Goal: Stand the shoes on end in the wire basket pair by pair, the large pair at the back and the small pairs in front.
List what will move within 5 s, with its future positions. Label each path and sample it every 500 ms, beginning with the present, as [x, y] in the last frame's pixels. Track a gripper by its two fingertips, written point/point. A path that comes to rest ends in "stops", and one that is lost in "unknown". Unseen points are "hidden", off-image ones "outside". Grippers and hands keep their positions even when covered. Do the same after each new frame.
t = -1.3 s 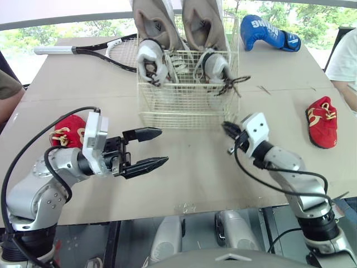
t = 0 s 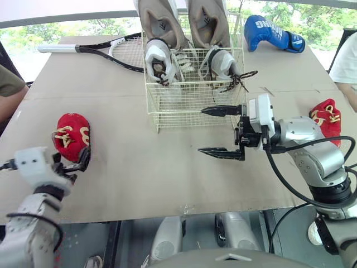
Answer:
small red shoe: [73, 137] [86, 64] [129, 51] [219, 129] [236, 147] [234, 150] [184, 58] [163, 72] [158, 91] [163, 98] [166, 97]
left gripper: [58, 153]/[87, 147] [66, 79]/[87, 79] [107, 57]/[116, 62] [195, 114]/[190, 122] [208, 111]/[202, 130] [203, 93]/[197, 124] [151, 122]/[161, 136] [124, 127]/[139, 140] [127, 129]/[142, 144] [160, 126]/[170, 146] [211, 119]/[216, 147]
right gripper: [197, 150]/[201, 111] [220, 131]/[224, 90] [234, 125]/[237, 85] [234, 138]/[235, 104] [232, 140]/[234, 119] [229, 140]/[233, 133] [195, 60]/[201, 55] [174, 79]/[180, 71] [173, 102]/[184, 87] [219, 112]/[243, 91] [299, 110]/[331, 94]

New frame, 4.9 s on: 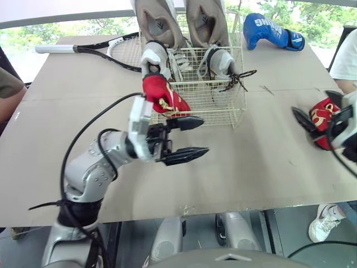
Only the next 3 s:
small red shoe: [327, 124] [327, 124] [328, 123] [318, 93] [282, 38] [223, 60] [217, 90]
left gripper: [204, 121]/[209, 149] [237, 112]/[244, 141] [240, 115]/[245, 147] [231, 112]/[237, 141] [207, 104]/[219, 127] [175, 117]/[188, 139] [170, 114]/[186, 136]
right gripper: [292, 107]/[326, 92] [327, 122]/[354, 105] [329, 124]/[344, 111] [321, 95]/[328, 93] [284, 45]/[296, 43] [226, 71]/[238, 65] [214, 104]/[234, 87]

